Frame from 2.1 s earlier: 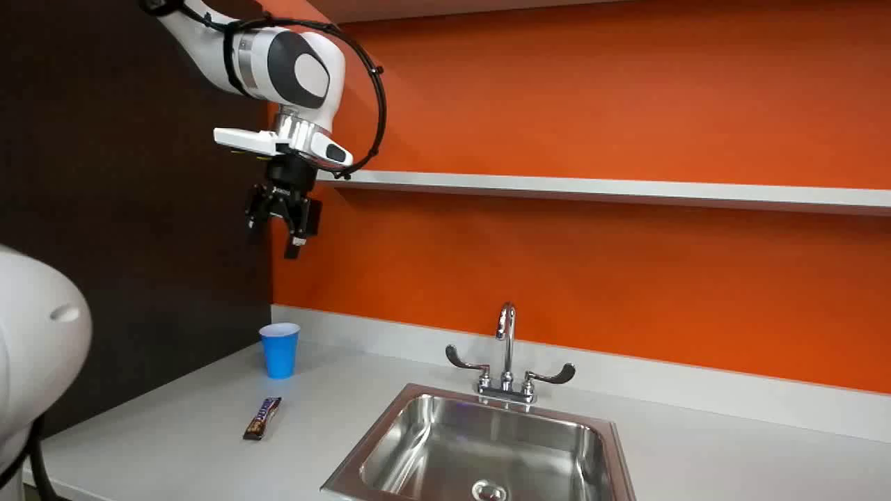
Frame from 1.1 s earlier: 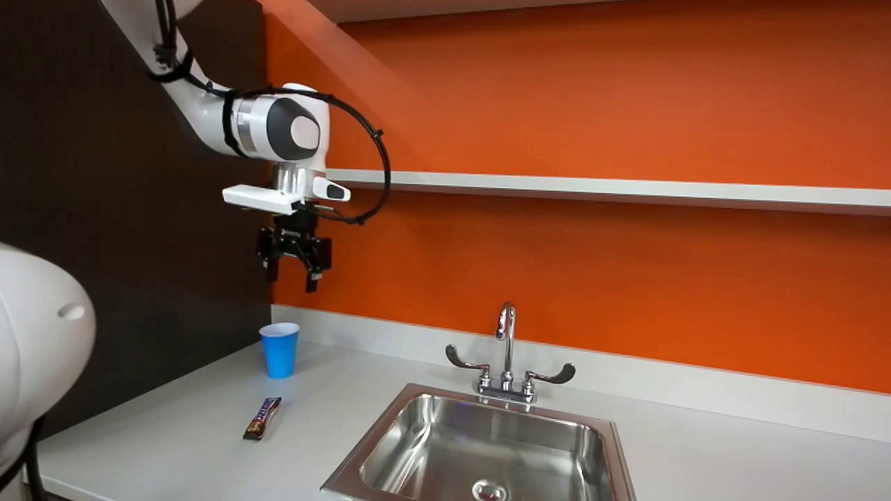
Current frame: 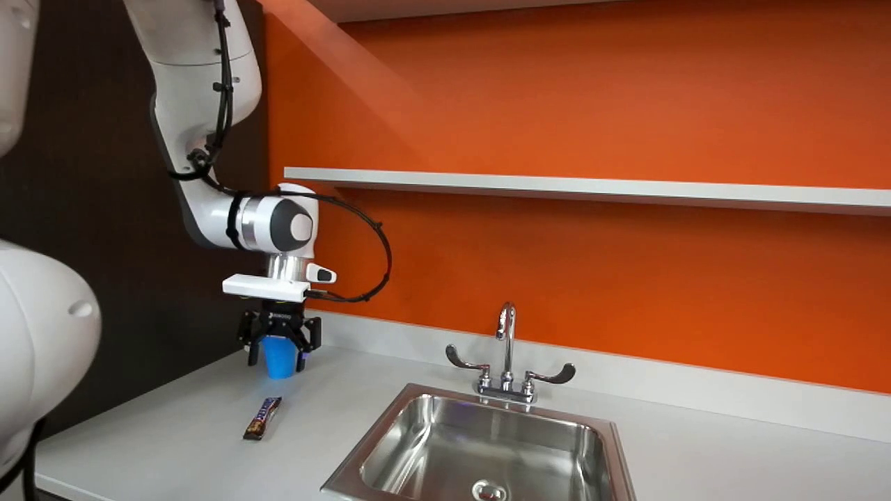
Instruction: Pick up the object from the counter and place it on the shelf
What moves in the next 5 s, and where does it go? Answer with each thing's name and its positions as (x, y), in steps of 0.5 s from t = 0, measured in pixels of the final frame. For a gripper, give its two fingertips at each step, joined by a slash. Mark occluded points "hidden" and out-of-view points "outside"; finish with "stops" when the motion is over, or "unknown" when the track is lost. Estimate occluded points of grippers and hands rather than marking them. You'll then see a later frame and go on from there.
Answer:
gripper: (300, 369)/(255, 365) (286, 383)/(240, 378) (283, 390)/(239, 385) (289, 398)/(246, 393) (302, 402)/(259, 398) (301, 408)/(257, 404) (293, 415)/(249, 412) (292, 416)/(247, 413) (289, 417)/(244, 414) (283, 419)/(245, 417) (269, 424)/(257, 423)

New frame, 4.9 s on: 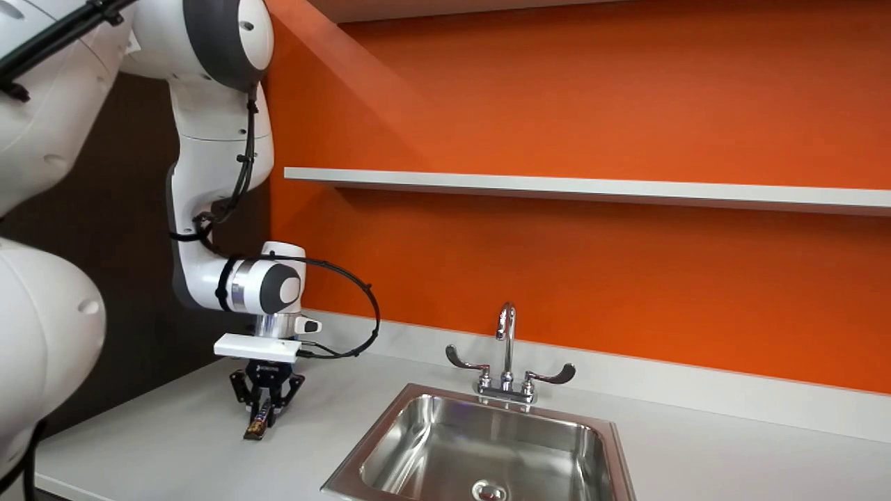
Snickers candy bar: (262, 419) (263, 417) (262, 402) (262, 360) (263, 305) (274, 243) (289, 189) (302, 155) (316, 147) (329, 154) (343, 160)
gripper: (272, 423)/(254, 422) (268, 423)/(258, 423) (270, 407)/(261, 406) (265, 378)/(256, 377) (266, 317)/(257, 316) (278, 246)/(270, 245) (295, 192)/(288, 191) (308, 155)/(301, 154) (325, 145)/(319, 145) (343, 154)/(337, 154) (352, 163)/(346, 163)

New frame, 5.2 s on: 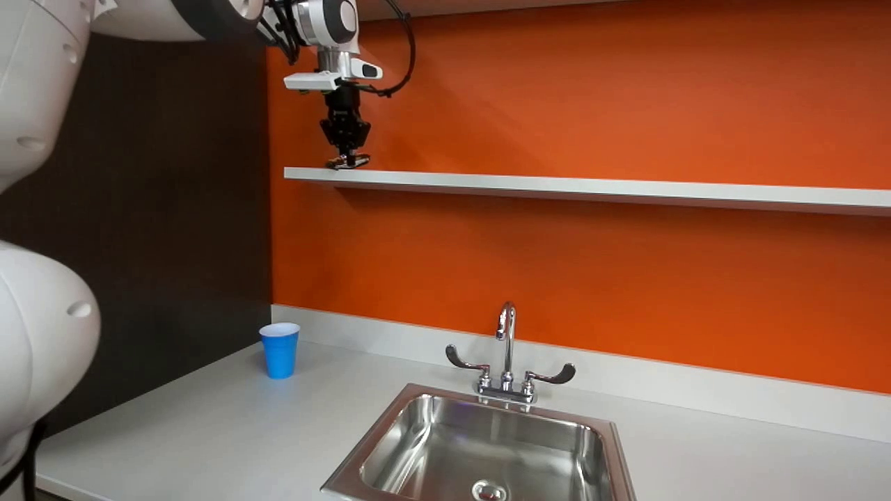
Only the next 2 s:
gripper: (353, 165)/(347, 164) (359, 162)/(341, 159) (356, 145)/(328, 143) (338, 149)/(306, 149) (317, 184)/(279, 182)

